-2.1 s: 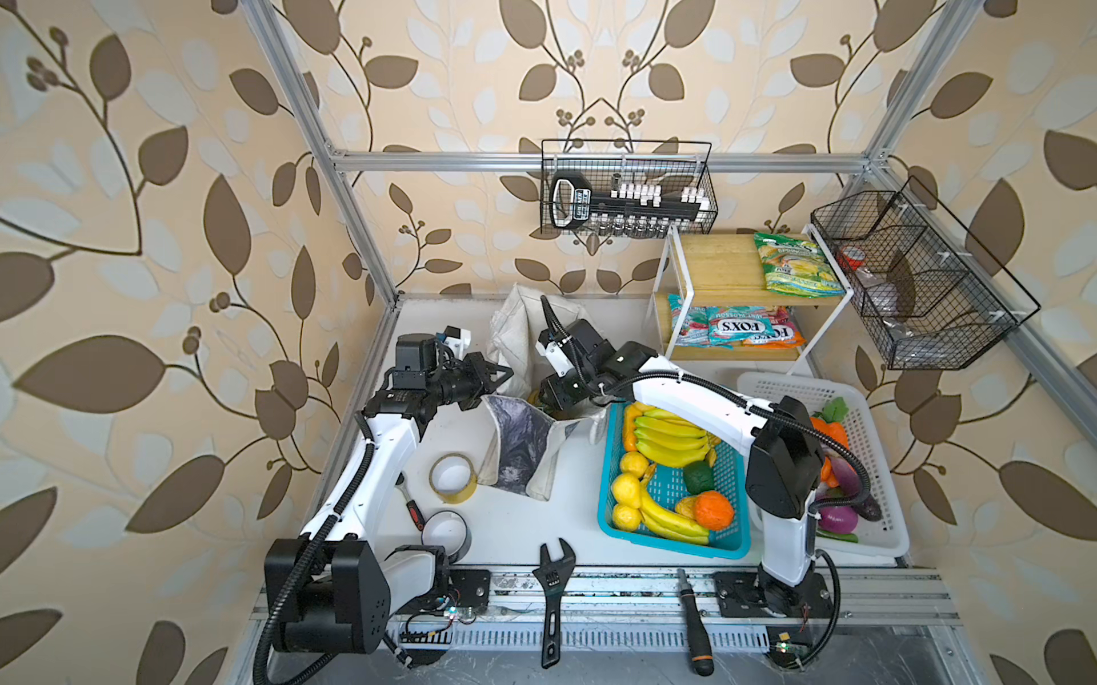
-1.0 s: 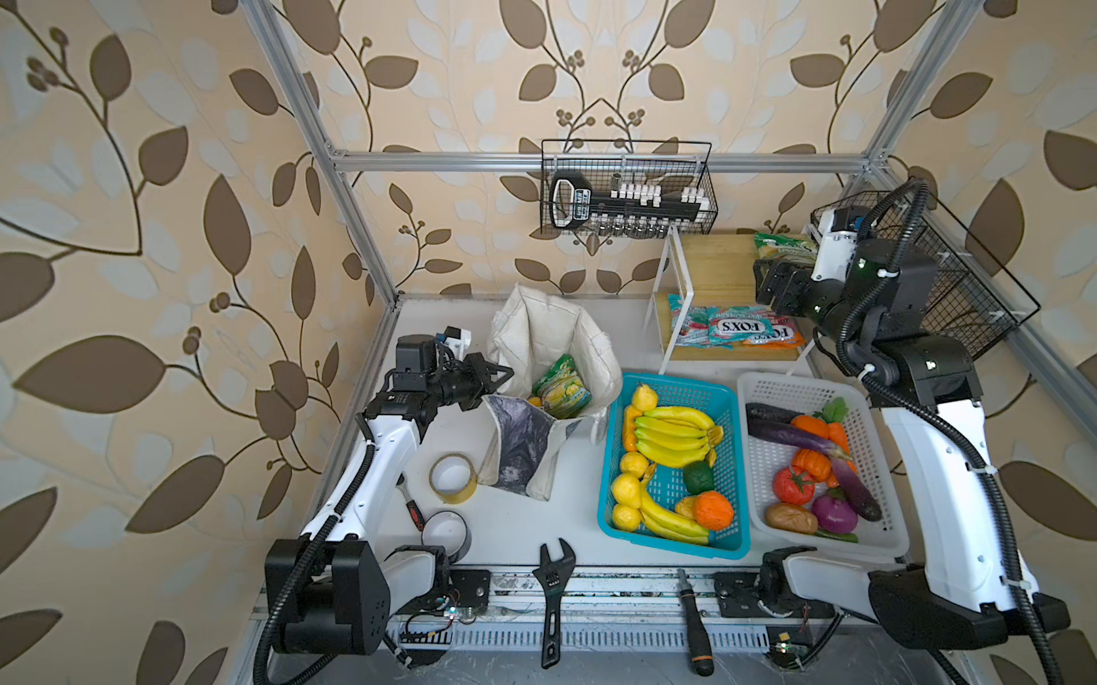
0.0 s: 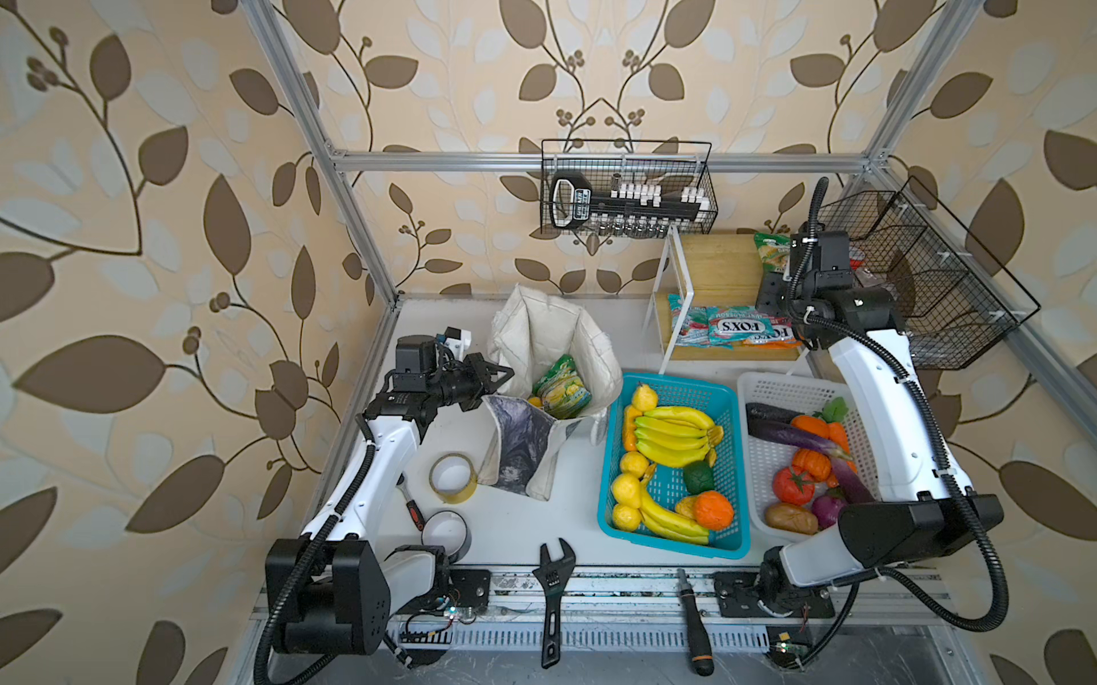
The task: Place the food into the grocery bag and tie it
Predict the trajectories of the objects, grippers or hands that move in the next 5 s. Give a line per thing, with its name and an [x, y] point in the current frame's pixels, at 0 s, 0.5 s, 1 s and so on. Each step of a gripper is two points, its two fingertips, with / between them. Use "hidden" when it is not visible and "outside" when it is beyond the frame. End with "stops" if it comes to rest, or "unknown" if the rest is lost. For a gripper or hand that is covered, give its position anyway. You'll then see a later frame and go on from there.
green and yellow snack packet: [797, 265] [797, 265] [797, 264] [776, 265] [759, 273] stops
right gripper: [763, 274]/[761, 300] [763, 272]/[759, 296] [766, 274]/[761, 288] [760, 273]/[757, 287] [761, 274]/[756, 297] [775, 287]/[772, 312] [783, 297]/[791, 321] [783, 294]/[793, 319] [777, 297]/[787, 321] [773, 287]/[785, 313] [770, 259]/[783, 289]

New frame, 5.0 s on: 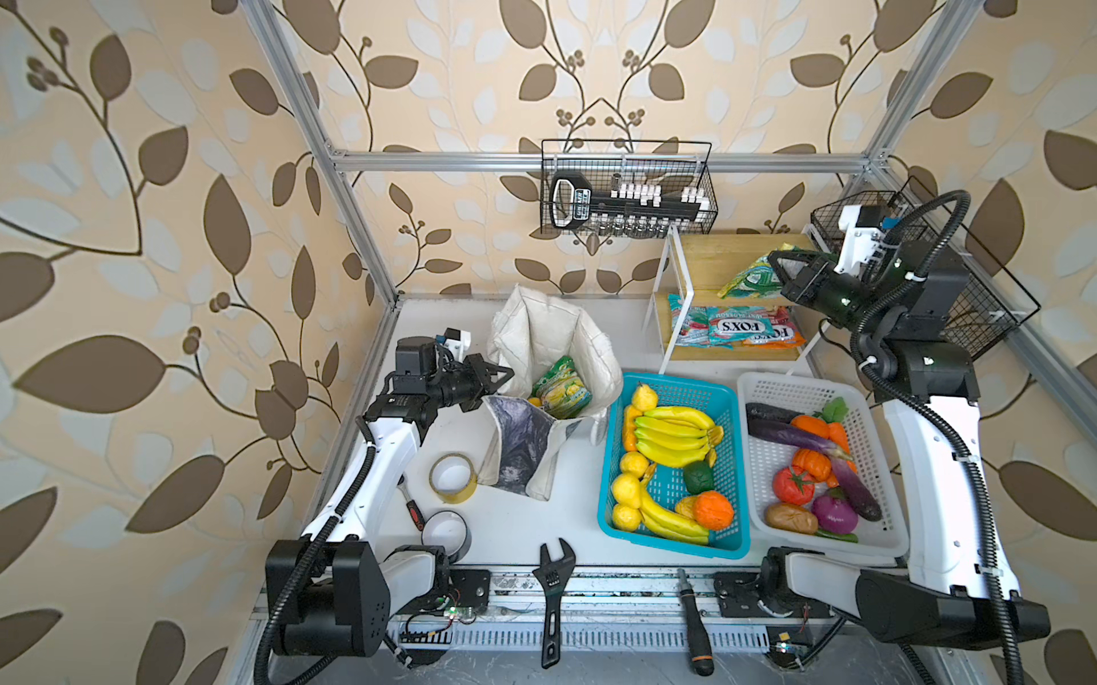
green and yellow snack packet: [764, 276] [690, 315] [616, 355] [557, 388] stops
right gripper: [770, 257]/[783, 288] [688, 296]/[700, 321] [607, 335]/[617, 354] [542, 370]/[551, 384] [542, 387]/[552, 402] [579, 378]/[592, 403] [616, 370]/[633, 404] [708, 398]/[716, 431] [752, 409]/[752, 440] [795, 414]/[793, 439] [814, 419]/[803, 444]

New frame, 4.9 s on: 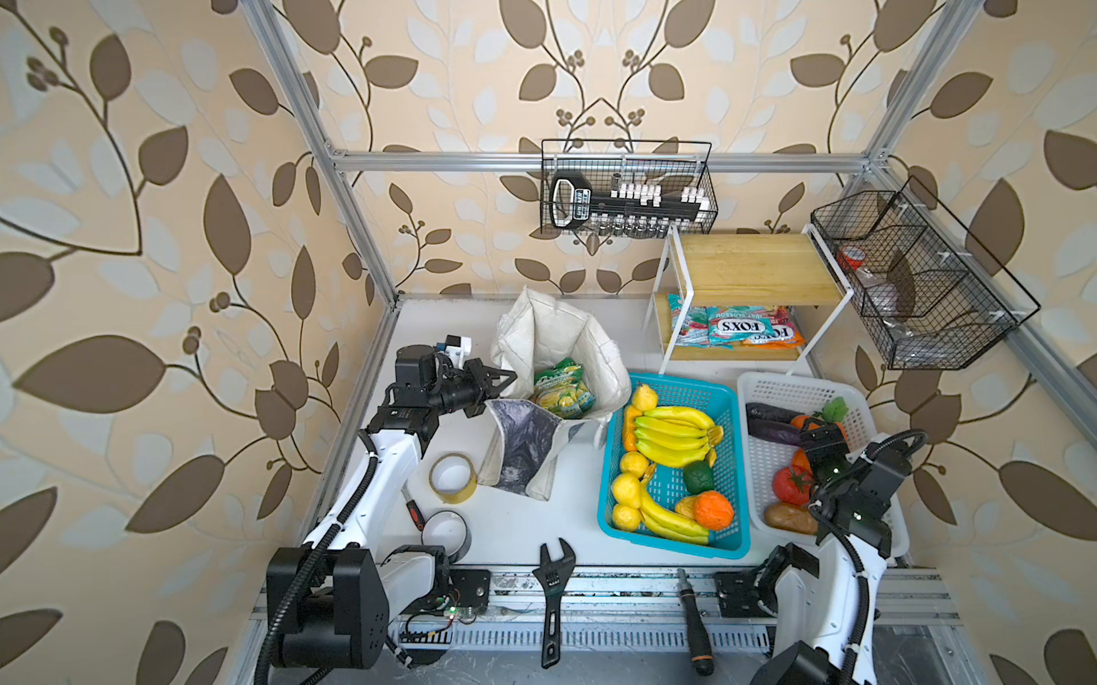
long purple eggplant: [794, 437] [794, 437] [794, 437] [797, 431] [806, 419] [807, 408] [782, 394] [736, 375] [648, 360] [578, 362] [550, 377]
right gripper: [812, 418]/[802, 444] [819, 425]/[807, 447] [819, 426]/[807, 449] [822, 424]/[810, 443] [832, 410]/[820, 431] [838, 399]/[824, 422] [815, 381]/[805, 405] [767, 357]/[766, 381] [669, 336]/[677, 359] [586, 333]/[596, 355] [550, 353]/[559, 371]

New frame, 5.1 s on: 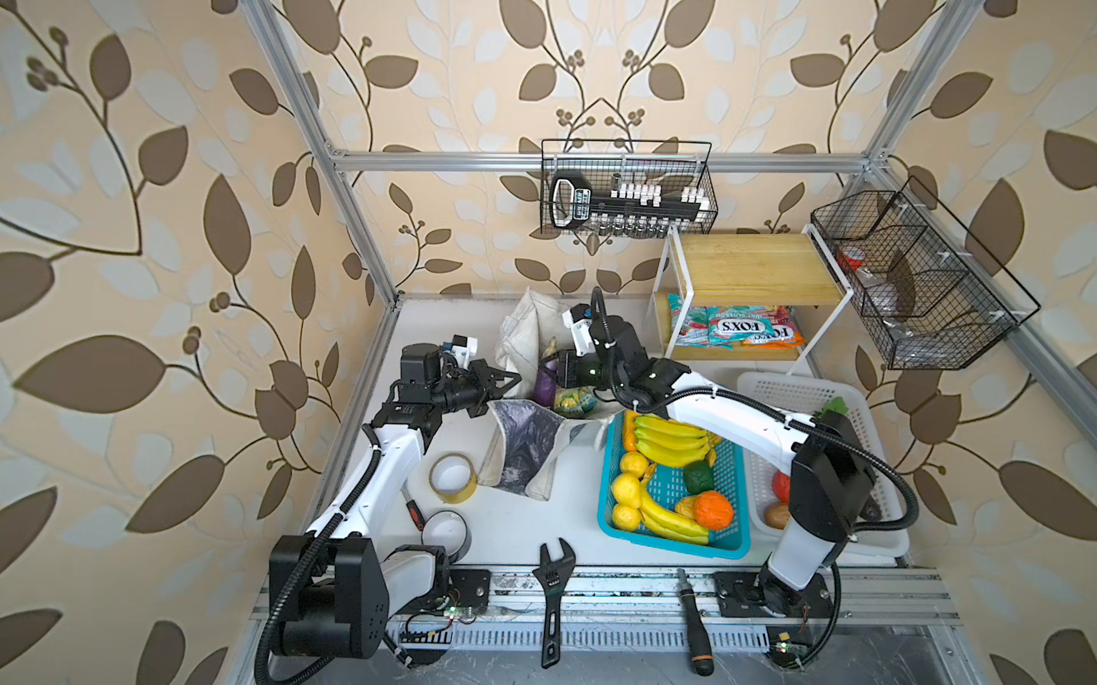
right gripper: [545, 358]/[554, 375] [535, 364]/[545, 379] [532, 360]/[542, 379] [544, 340]/[554, 368] [638, 356]/[643, 387] [753, 402]/[746, 430] [772, 410]/[763, 431] [796, 422]/[787, 438] [795, 433]/[783, 445] [788, 427]/[776, 440] [783, 422]/[771, 435]

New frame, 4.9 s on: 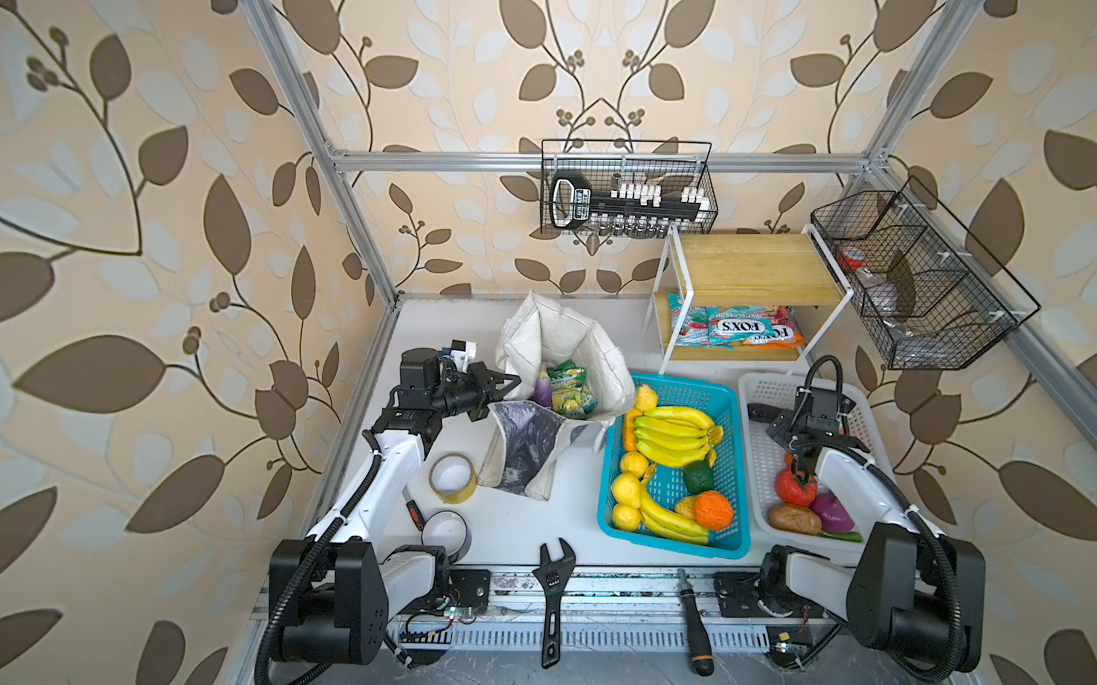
small orange pumpkin: [802, 459] hidden hidden hidden hidden [771, 409] [726, 392] [628, 373] [558, 367] stops
right gripper: [783, 421]/[771, 435] [784, 423]/[771, 436] [785, 424]/[771, 437] [782, 421]/[769, 437] [767, 407]/[760, 429] [757, 398]/[755, 421] [711, 384]/[717, 413] [611, 369]/[625, 400] [541, 365]/[553, 389] [538, 376]/[549, 397] [539, 381]/[551, 401]

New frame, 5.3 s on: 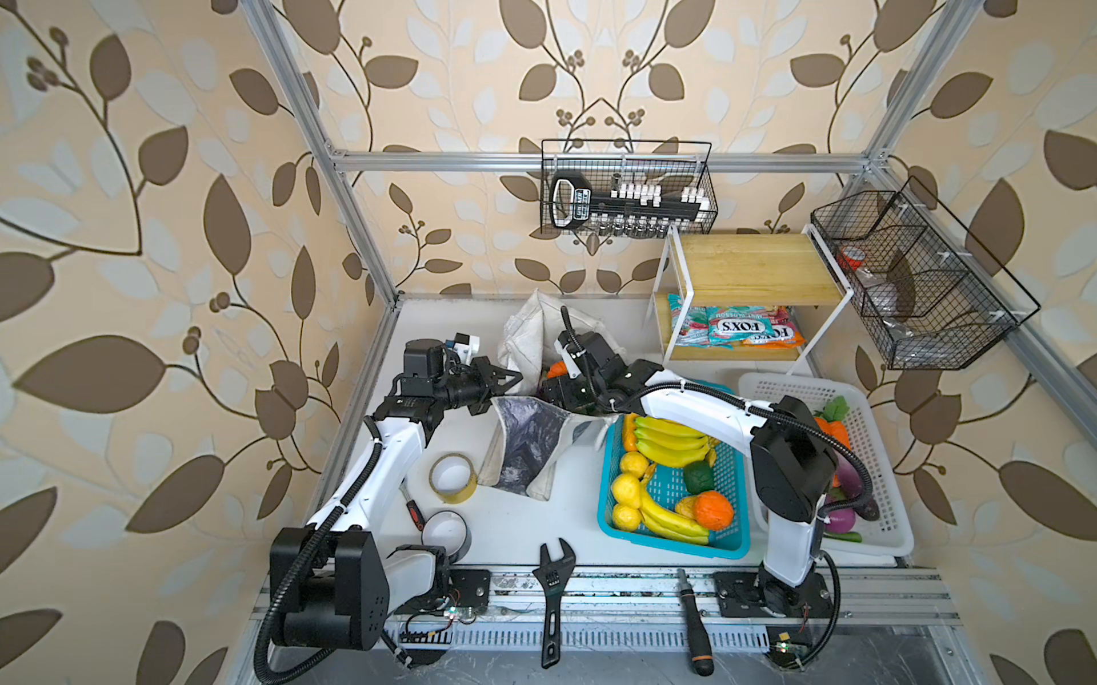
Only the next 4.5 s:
white canvas grocery bag: [552, 389] [535, 384] [518, 380] [502, 378] [501, 382] [498, 382] [493, 379] [500, 379] [520, 380] [538, 378]
green and yellow snack packet: hidden hidden [528, 363] [518, 363] [516, 365] [512, 366] [506, 366] [510, 368] [526, 372] [543, 373]
small orange pumpkin: [562, 373] [534, 367] [506, 360] [485, 360] [483, 362] [481, 361] [479, 357] [483, 356] [499, 354] [521, 354]
left gripper: [523, 373]/[523, 378] [497, 371]/[497, 376] [471, 369]/[471, 374] [451, 373]/[451, 378] [454, 378]/[454, 383] [458, 379]/[458, 385] [460, 379]/[460, 384] [471, 379]/[471, 384] [502, 376]/[502, 381] [516, 372]/[516, 377]
right gripper: [540, 384]/[552, 404] [565, 376]/[578, 398] [590, 369]/[605, 392] [576, 378]/[590, 399] [561, 385]/[568, 404] [542, 387]/[546, 406] [538, 380]/[542, 394] [576, 364]/[580, 370] [630, 336]/[633, 343] [648, 319]/[651, 325]

